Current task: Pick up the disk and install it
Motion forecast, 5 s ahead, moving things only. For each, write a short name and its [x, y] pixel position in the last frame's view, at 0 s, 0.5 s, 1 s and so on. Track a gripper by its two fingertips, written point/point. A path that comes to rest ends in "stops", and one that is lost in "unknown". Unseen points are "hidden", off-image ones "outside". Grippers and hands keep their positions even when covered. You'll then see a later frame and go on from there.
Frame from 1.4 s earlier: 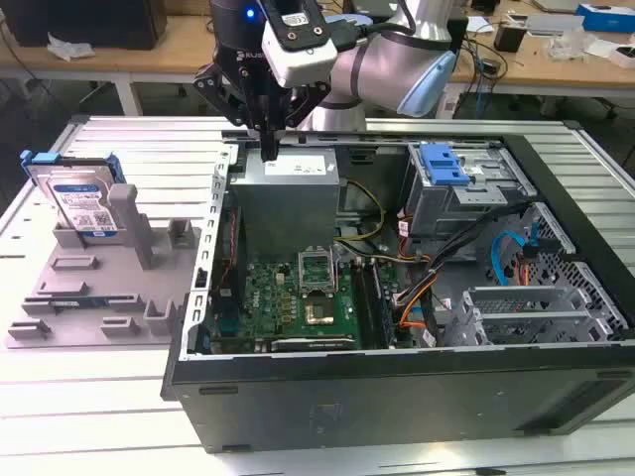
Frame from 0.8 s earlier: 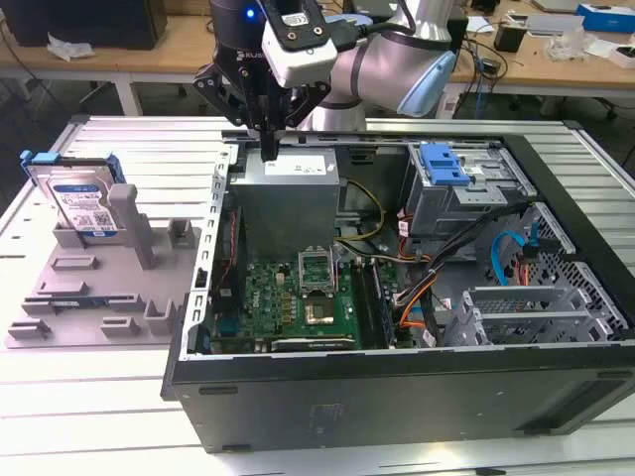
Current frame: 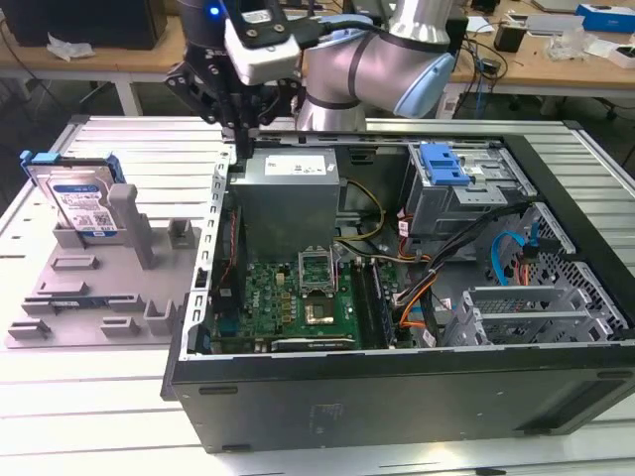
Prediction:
gripper: [248, 157]/[248, 157] [219, 152]/[218, 152] [189, 145]/[188, 145] [161, 138]/[161, 138] [133, 130]/[133, 130] [98, 123]/[97, 123] [86, 122]/[85, 122] stops

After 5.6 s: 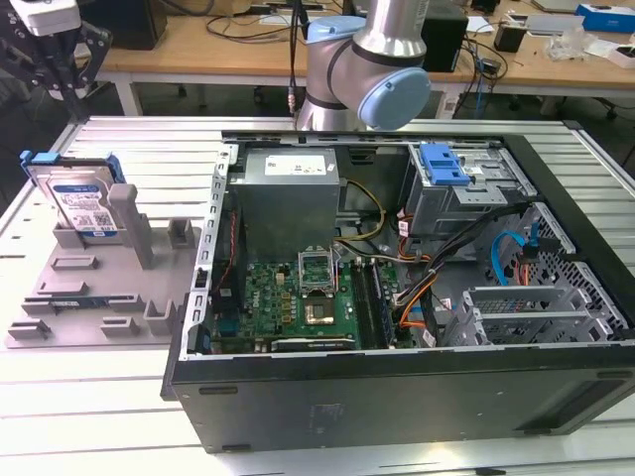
gripper: [83, 122]/[83, 122] [82, 122]/[82, 122] [89, 120]/[74, 124] [94, 118]/[66, 126] [93, 117]/[66, 127] [94, 115]/[63, 128] stops

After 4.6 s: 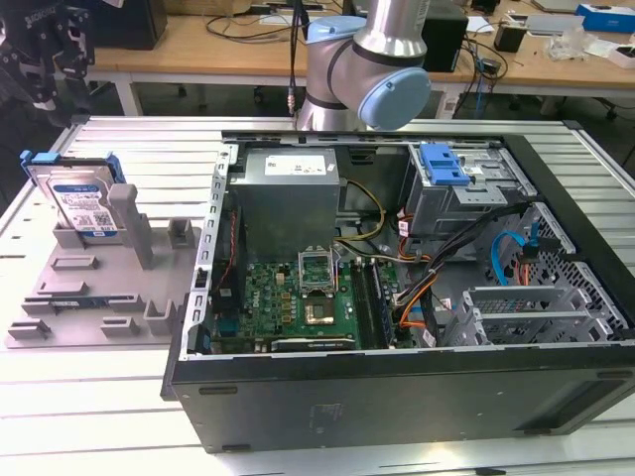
gripper: [85, 113]/[65, 131] [85, 114]/[65, 132] [84, 114]/[65, 132] [83, 114]/[66, 133] [80, 117]/[66, 135] [80, 119]/[66, 137] [80, 120]/[66, 137] [82, 120]/[69, 138] [79, 123]/[67, 141] [75, 125]/[65, 143] [69, 126]/[58, 145]

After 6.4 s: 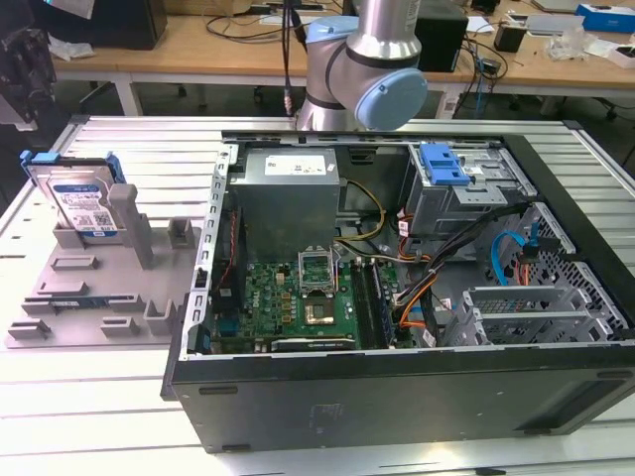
gripper: [56, 134]/[47, 152] [56, 135]/[47, 153] [56, 135]/[47, 154] [57, 137]/[47, 156] [57, 137]/[47, 156] [57, 138]/[46, 157] [56, 141]/[45, 160] [56, 144]/[46, 163] [56, 148]/[45, 167] [57, 152]/[46, 171] [58, 155]/[47, 174]

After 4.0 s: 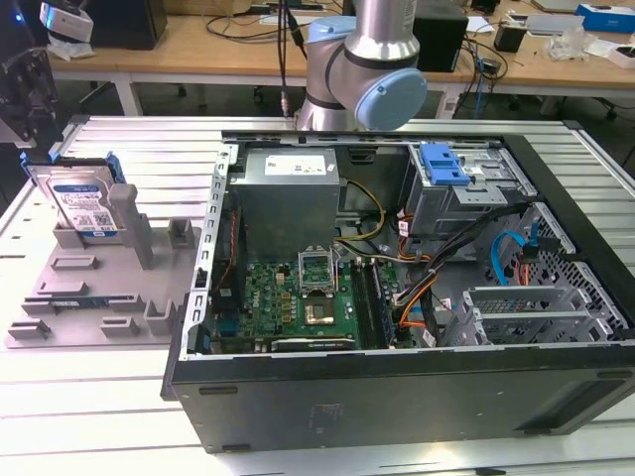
gripper: [56, 148]/[45, 167] [57, 152]/[46, 171] [58, 155]/[47, 174] [58, 157]/[48, 176] [60, 160]/[50, 179] [62, 164]/[51, 183] [63, 166]/[53, 186] [64, 169]/[55, 188] [66, 171]/[56, 191] stops

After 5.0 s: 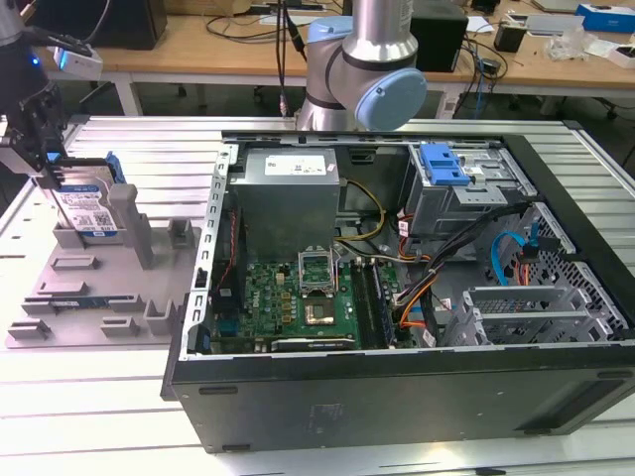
hard disk in blue caddy: [83, 199] [83, 199] [83, 198] [84, 198] [83, 196] [82, 194] [80, 191] [75, 179] [69, 168] [63, 157] [58, 144]
gripper: [66, 174]/[56, 193] [65, 177]/[58, 193] [66, 178]/[58, 193] [66, 179]/[59, 193] [65, 180]/[59, 193] [65, 179]/[59, 192] [60, 170]/[53, 183] [54, 159]/[47, 172] [46, 144]/[38, 157] [39, 130]/[31, 143] [32, 117]/[23, 130]

